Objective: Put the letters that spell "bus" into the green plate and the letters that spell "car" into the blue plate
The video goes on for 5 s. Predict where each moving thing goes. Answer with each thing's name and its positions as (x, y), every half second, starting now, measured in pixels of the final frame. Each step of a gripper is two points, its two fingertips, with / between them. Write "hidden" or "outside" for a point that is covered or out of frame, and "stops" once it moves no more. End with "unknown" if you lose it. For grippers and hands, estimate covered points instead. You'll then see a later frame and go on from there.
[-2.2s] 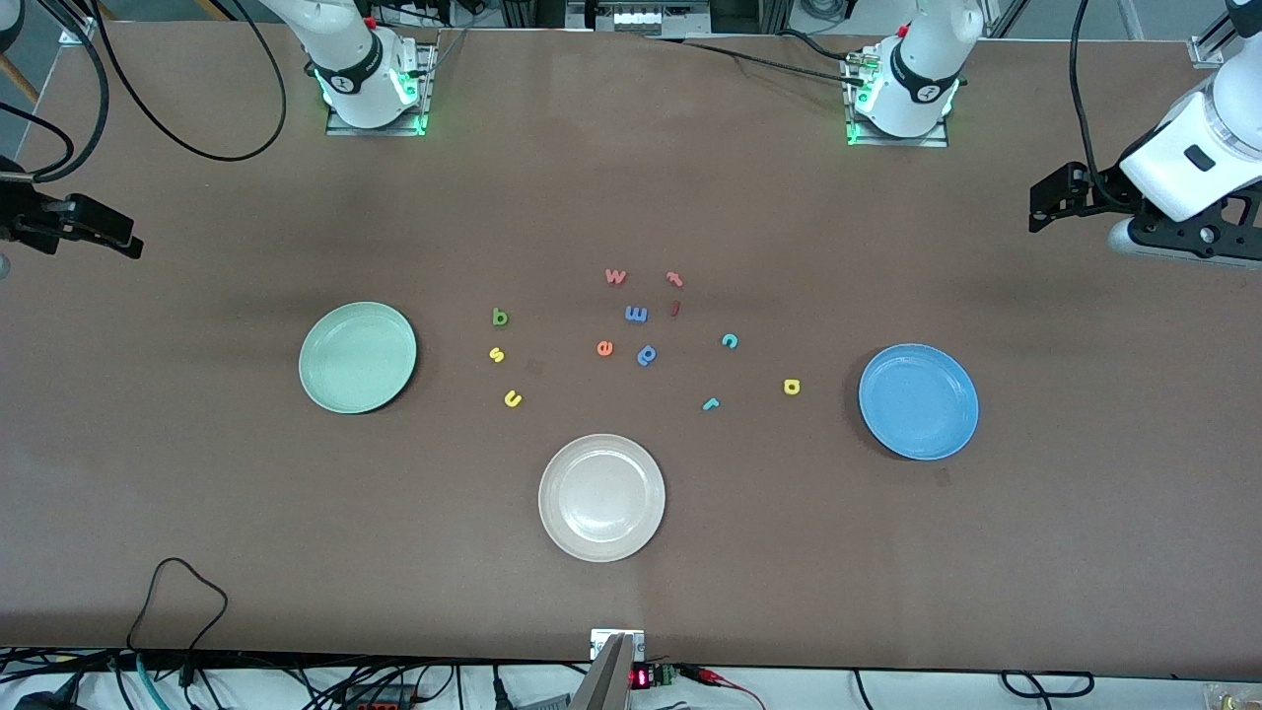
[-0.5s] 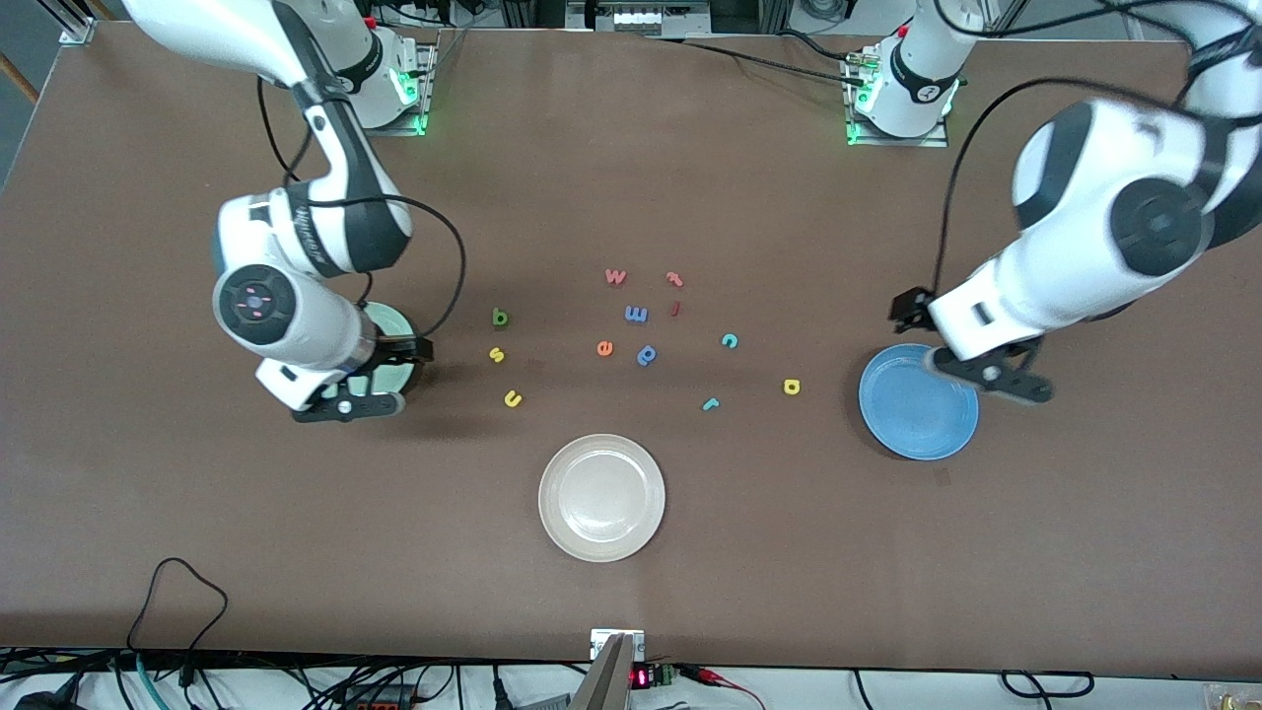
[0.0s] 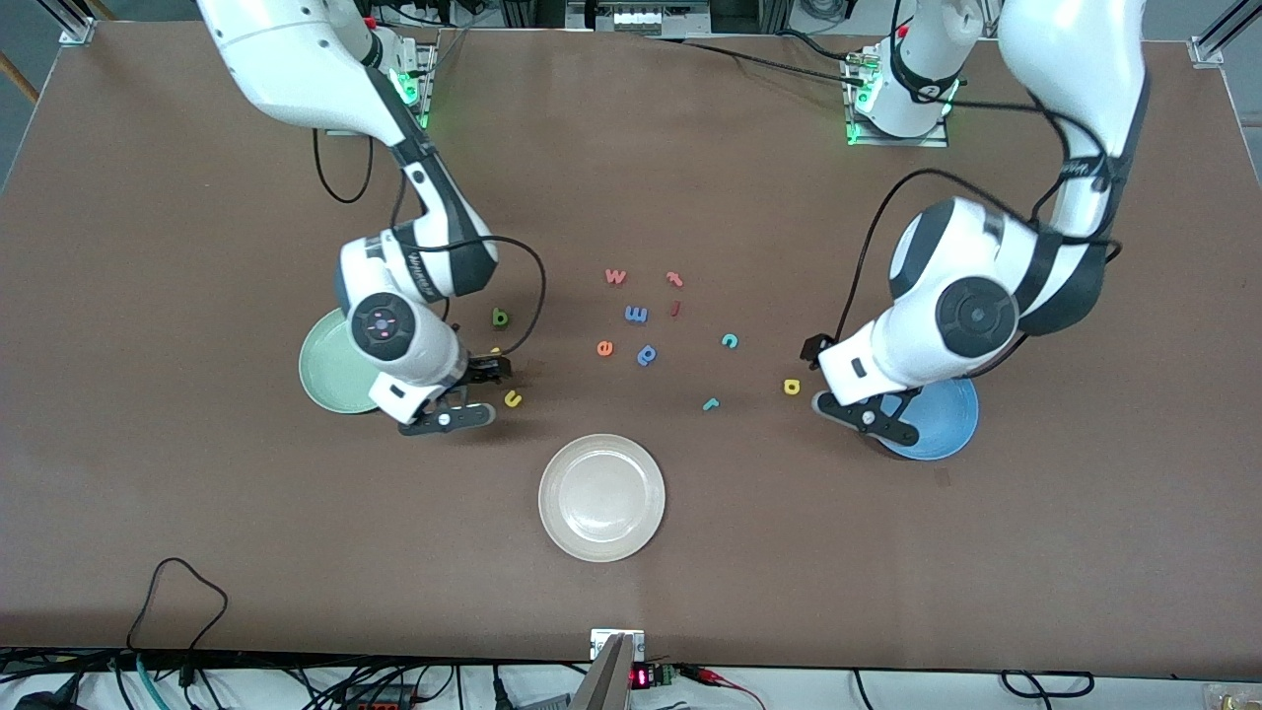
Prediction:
yellow letter a: (791, 387) hidden hidden hidden hidden hidden hidden hidden hidden (881, 412) (881, 412)
robot's left gripper: (814, 366)/(871, 388) (782, 398)/(831, 416) (778, 396)/(817, 412) (772, 385)/(809, 401) (780, 382)/(803, 392) (788, 384)/(803, 390) (874, 382)/(890, 390) (893, 397)/(910, 405) (870, 393)/(917, 416) (775, 371)/(826, 391) (726, 351)/(765, 367)
robot's right gripper: (444, 388)/(497, 379) (475, 401)/(523, 394) (490, 410)/(530, 406) (497, 405)/(536, 399) (500, 402)/(530, 398) (503, 403)/(520, 401) (505, 402)/(521, 400) (457, 384)/(476, 383) (387, 375)/(404, 375) (370, 368)/(387, 368) (359, 367)/(401, 370)

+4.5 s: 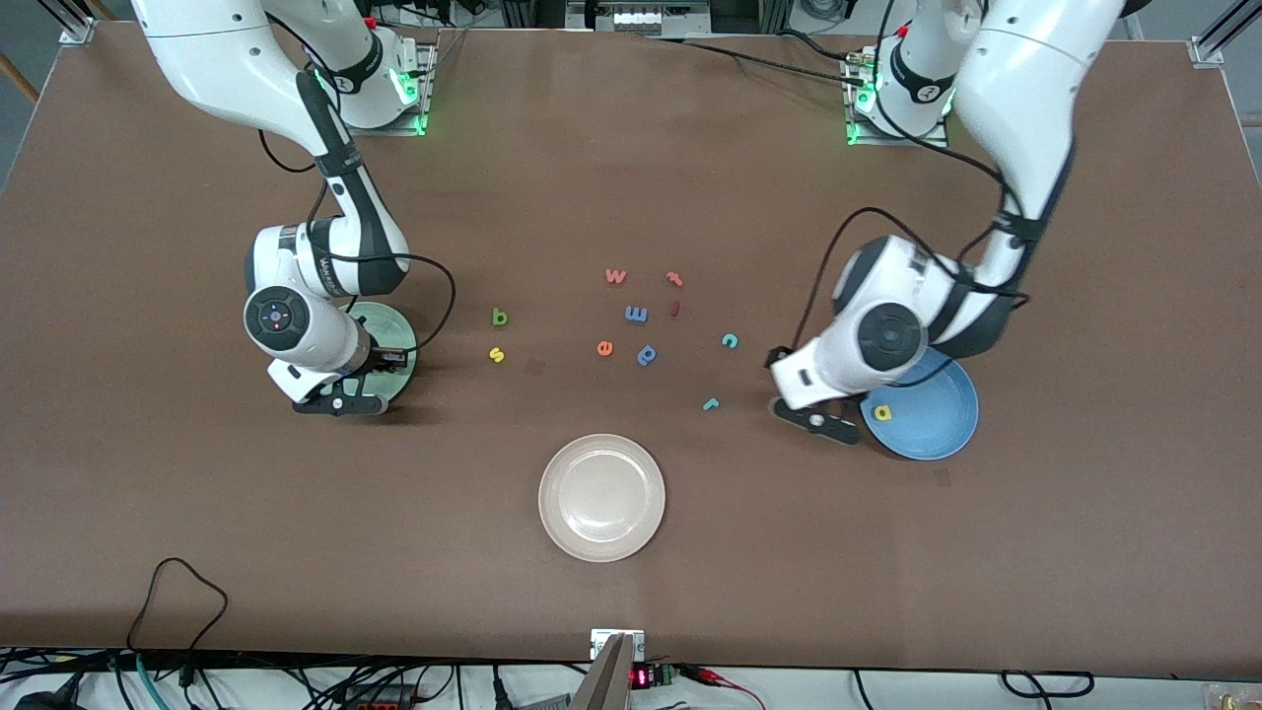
teal letter c: (730, 339) hidden hidden hidden hidden hidden hidden hidden hidden (891, 371) (891, 371)
robot's left gripper: (781, 372)/(832, 392) (727, 353)/(767, 369) (705, 328)/(738, 341) (722, 336)/(736, 342) (766, 336)/(781, 340) (860, 345)/(876, 350) (904, 354)/(921, 359) (868, 351)/(917, 369) (764, 343)/(816, 369) (722, 365)/(769, 392) (702, 385)/(745, 416)
robot's right gripper: (371, 368)/(388, 368) (358, 368)/(398, 370) (427, 365)/(477, 366) (455, 358)/(497, 360) (469, 356)/(504, 359) (476, 359)/(504, 361) (484, 360)/(500, 361) (487, 359)/(501, 360) (475, 364)/(489, 365) (373, 366)/(389, 366) (329, 369)/(345, 369)

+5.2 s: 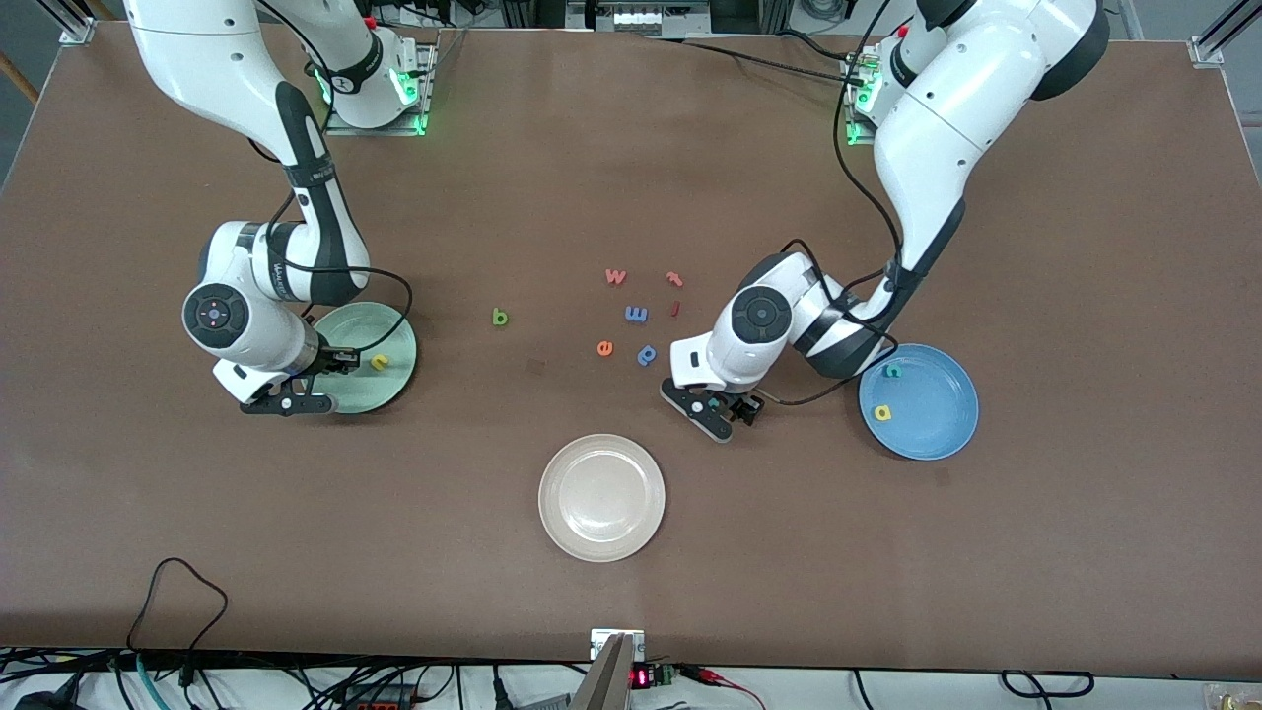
robot's left gripper: (692, 384)/(732, 415) (691, 388)/(726, 417) (706, 400)/(717, 408) (747, 397)/(758, 405) (882, 401)/(895, 409) (895, 393)/(927, 413) (909, 344)/(972, 376) (995, 309)/(1076, 329) (1036, 279)/(1117, 286) (1025, 268)/(1107, 276) (1024, 265)/(1105, 273)
robot's right gripper: (327, 369)/(342, 369) (320, 363)/(363, 363) (419, 342)/(459, 341) (471, 328)/(507, 329) (478, 326)/(511, 328) (483, 323)/(513, 325) (485, 324)/(510, 325) (492, 324)/(506, 325) (473, 339)/(488, 340) (375, 354)/(390, 355) (376, 346)/(391, 347)

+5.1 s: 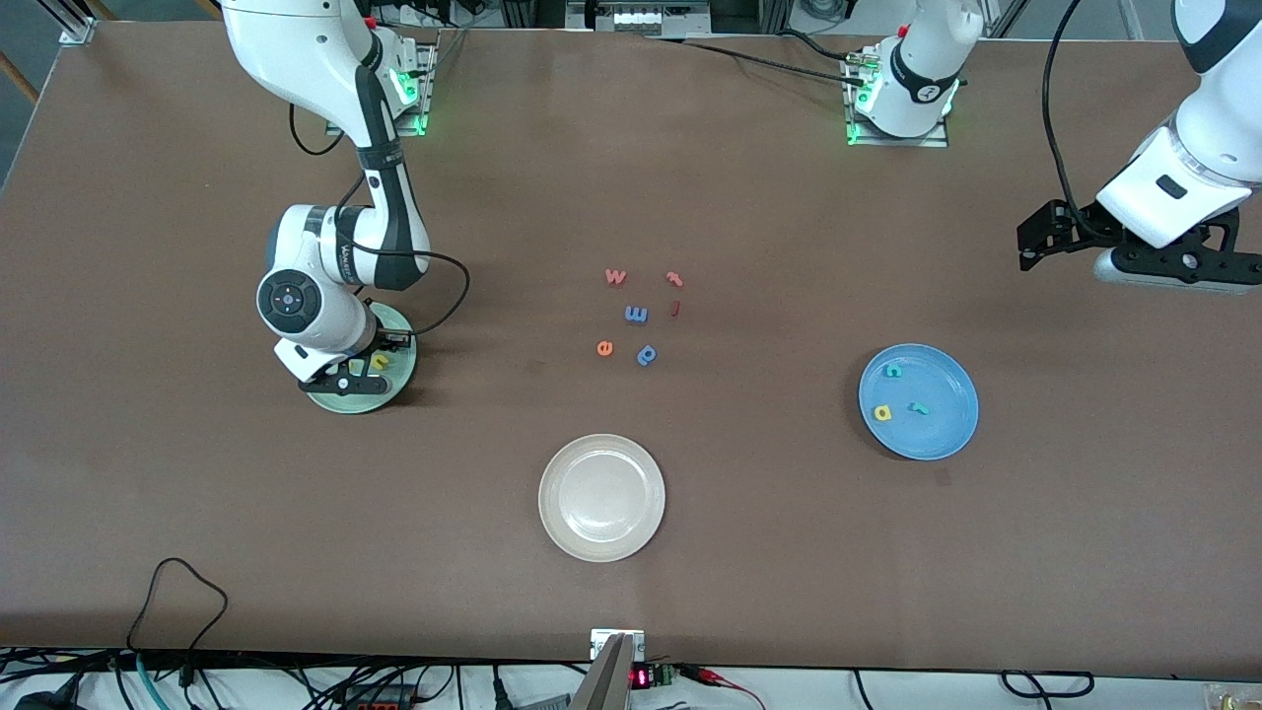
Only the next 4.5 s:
robot's right gripper: (373, 346)/(391, 347) (345, 353)/(400, 358) (248, 344)/(315, 352) (103, 326)/(174, 337) (20, 290)/(94, 297) (47, 276)/(120, 281) (63, 253)/(134, 259) (59, 242)/(133, 248) (80, 254)/(155, 257) (82, 269)/(157, 272)

